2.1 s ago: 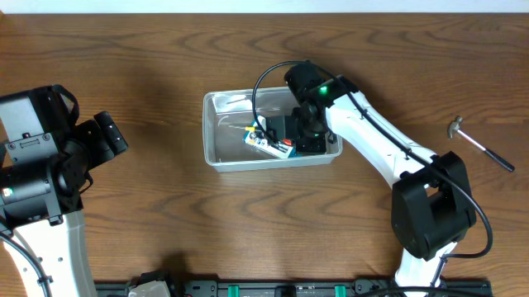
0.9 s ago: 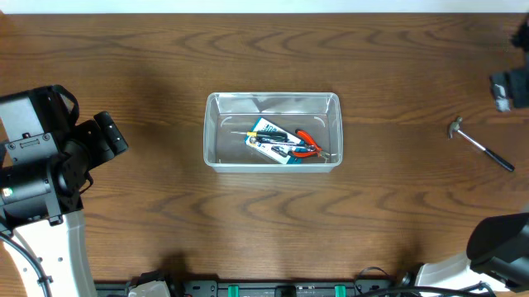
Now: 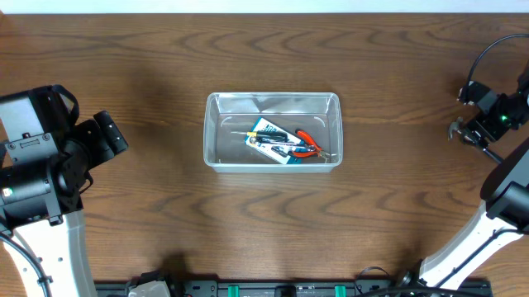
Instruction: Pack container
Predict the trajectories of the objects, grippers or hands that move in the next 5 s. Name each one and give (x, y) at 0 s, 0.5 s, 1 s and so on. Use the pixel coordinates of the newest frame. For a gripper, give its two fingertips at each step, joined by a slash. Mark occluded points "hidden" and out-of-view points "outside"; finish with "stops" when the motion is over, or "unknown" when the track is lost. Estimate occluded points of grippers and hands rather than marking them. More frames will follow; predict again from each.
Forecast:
small hammer with black grip: (481, 145) (481, 145) (481, 145) (479, 146) (477, 148) (470, 145) (437, 89) (317, 77) (287, 122) (285, 127) (282, 119)
robot's left gripper: (55, 150)/(106, 127) (55, 151)/(106, 126) (55, 151)/(106, 126) (55, 151)/(106, 126) (55, 151)/(106, 126) (55, 151)/(106, 126) (56, 152)/(107, 128) (59, 161)/(110, 137) (60, 161)/(110, 137) (59, 161)/(110, 137) (60, 153)/(112, 132)
robot's right gripper: (464, 141)/(486, 121) (459, 146)/(479, 127) (460, 145)/(480, 130) (462, 141)/(473, 132) (460, 136)/(464, 133) (456, 129)/(457, 129) (431, 34)/(432, 33) (270, 60)/(270, 59) (265, 121)/(265, 120) (263, 130)/(265, 120) (292, 36)/(331, 9)

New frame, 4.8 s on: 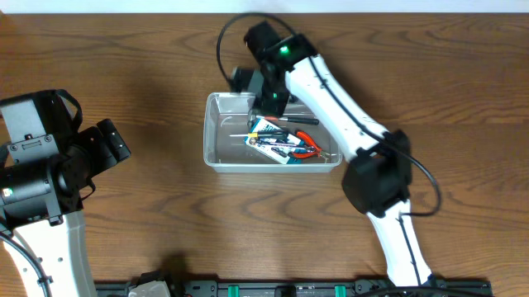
robot's left gripper: (59, 160)/(111, 137) (90, 93)/(142, 92) (96, 69)/(149, 78) (85, 110)/(146, 116) (94, 172)/(150, 172) (85, 182)/(142, 178) (95, 198)/(149, 196) (97, 202)/(150, 201) stops
robot's right gripper: (265, 110)/(271, 94) outside (465, 16)/(518, 28) (460, 78)/(517, 94) (427, 173)/(482, 184) (418, 181)/(470, 191) (418, 181)/(470, 191) (442, 206)/(499, 219) (408, 157)/(456, 164) (396, 164)/(442, 170) (396, 164)/(441, 169)

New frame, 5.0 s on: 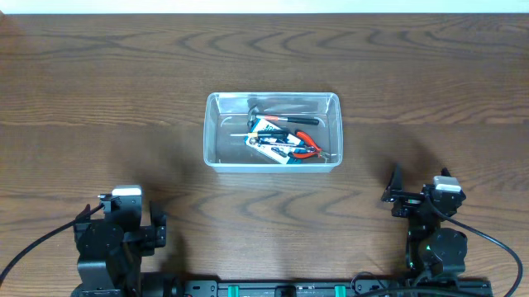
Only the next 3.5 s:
robot's left gripper: (97, 202)/(150, 201) (99, 203)/(152, 203) (128, 164)/(179, 167) (143, 164)/(188, 166) stops

